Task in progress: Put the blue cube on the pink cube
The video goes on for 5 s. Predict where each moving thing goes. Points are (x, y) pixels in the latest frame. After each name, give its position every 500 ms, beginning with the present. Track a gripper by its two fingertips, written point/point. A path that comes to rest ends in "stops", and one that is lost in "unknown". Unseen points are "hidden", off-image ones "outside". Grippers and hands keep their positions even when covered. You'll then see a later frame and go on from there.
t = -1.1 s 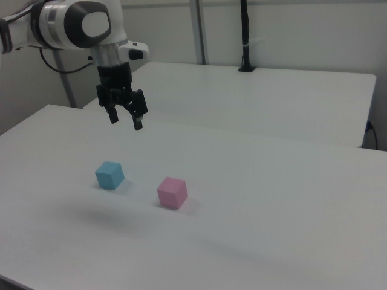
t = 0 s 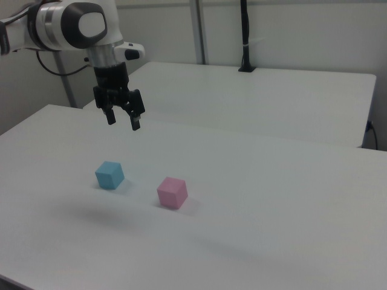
blue cube: (110, 175) (110, 175) (110, 175) (110, 175) (110, 175) (109, 174) (112, 173) (134, 170) (156, 166) (167, 167) (168, 173)
gripper: (135, 129)/(113, 124) (135, 128)/(113, 123) (134, 128)/(112, 123) (121, 127)/(98, 124) (118, 147)/(95, 145) (122, 176)/(100, 174) (115, 175)/(102, 175) (130, 146)/(117, 145) (172, 158)/(157, 156) (175, 177)/(159, 174) (178, 182)/(161, 178)

